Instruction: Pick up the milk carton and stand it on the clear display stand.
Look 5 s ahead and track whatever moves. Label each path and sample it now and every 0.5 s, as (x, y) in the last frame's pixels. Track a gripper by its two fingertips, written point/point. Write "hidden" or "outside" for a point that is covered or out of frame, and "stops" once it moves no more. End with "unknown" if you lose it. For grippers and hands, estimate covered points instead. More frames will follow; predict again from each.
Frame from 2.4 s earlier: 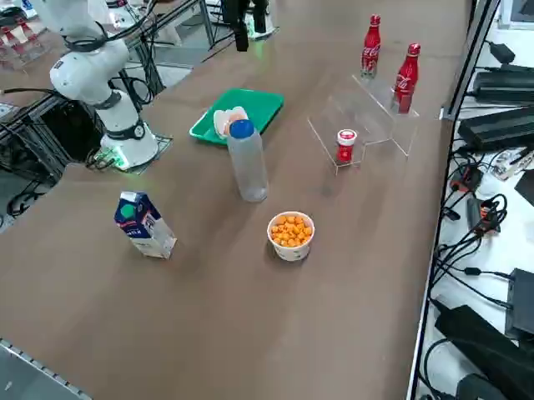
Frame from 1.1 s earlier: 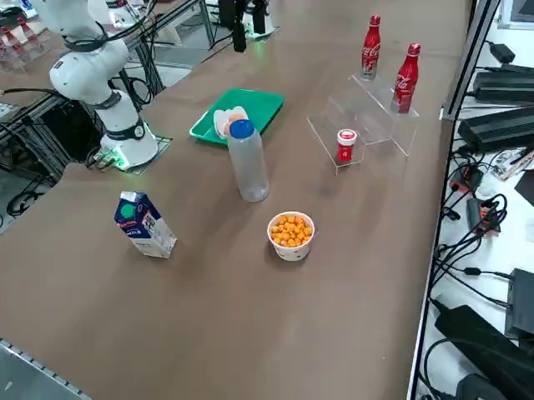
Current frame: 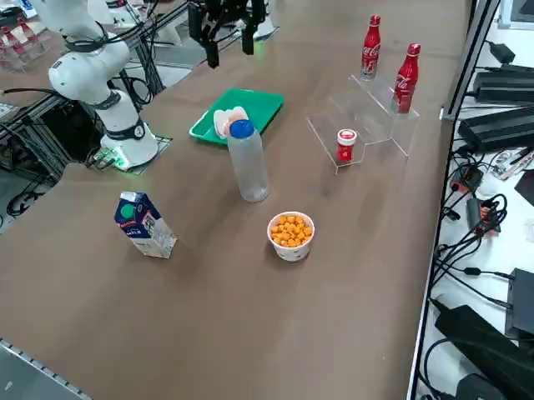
gripper: (214, 66)/(250, 53) (201, 72)/(243, 63) (179, 91)/(223, 86) (157, 128)/(200, 131) (135, 158)/(174, 164) (120, 181)/(155, 190) (101, 194)/(135, 201) (103, 199)/(137, 206) (104, 200)/(138, 204) (108, 199)/(141, 203) (108, 201)/(142, 206)

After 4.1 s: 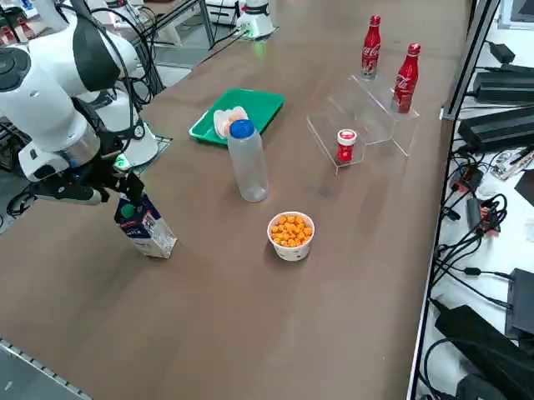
blue and white milk carton: (145, 226) (145, 226) (145, 226) (145, 226) (145, 226) (145, 226) (144, 225) (143, 223) (143, 216) (143, 202) (167, 177)
gripper: (105, 200)/(139, 204) (107, 199)/(141, 204) (108, 202)/(142, 207) (109, 203)/(143, 207) (111, 207)/(144, 211) (112, 209)/(145, 214) (116, 212)/(145, 216) (121, 213)/(141, 216) (114, 206)/(135, 206) (109, 186)/(133, 183) (128, 168)/(154, 158)

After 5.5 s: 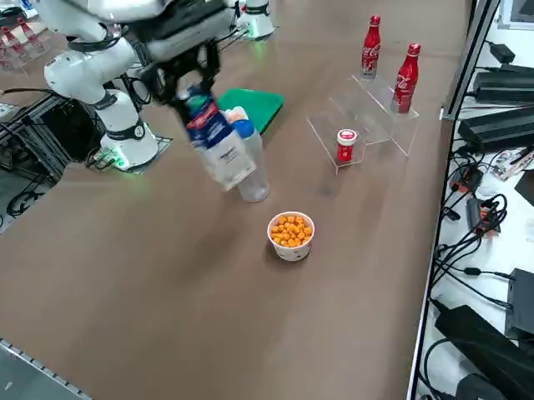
blue and white milk carton: (217, 140) (250, 111) (284, 82) (299, 73) (309, 70) (318, 69) (325, 70) (333, 71) (337, 74) (340, 78) (344, 82)
gripper: (187, 123)/(209, 110) (241, 81)/(256, 68) (273, 60)/(282, 48) (300, 58)/(303, 47) (309, 53)/(310, 44) (319, 51)/(319, 44) (330, 52)/(328, 45) (336, 53)/(333, 47) (338, 58)/(334, 52) (343, 62)/(339, 56) (348, 65)/(343, 59)

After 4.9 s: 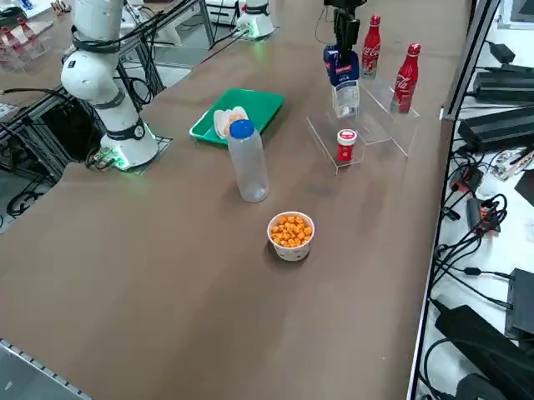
blue and white milk carton: (343, 81) (346, 84) (349, 86) (352, 86) (355, 86) (357, 86) stops
gripper: (347, 63)/(342, 57) (350, 68)/(346, 63) (354, 69)/(349, 64) (357, 69)/(352, 63) (362, 70)/(354, 61) (364, 70)/(355, 60) (370, 68)/(360, 58) (379, 64)/(369, 55) (385, 58)/(375, 49) (379, 37)/(373, 28) (343, 14)/(344, 4)

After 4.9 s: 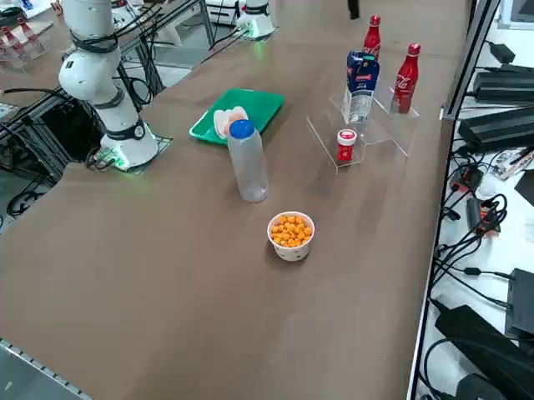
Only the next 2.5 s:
gripper: (355, 16)/(354, 7) (316, 19)/(322, 7) (277, 30)/(289, 16) (259, 45)/(273, 25) (246, 44)/(262, 24) (238, 36)/(256, 16)

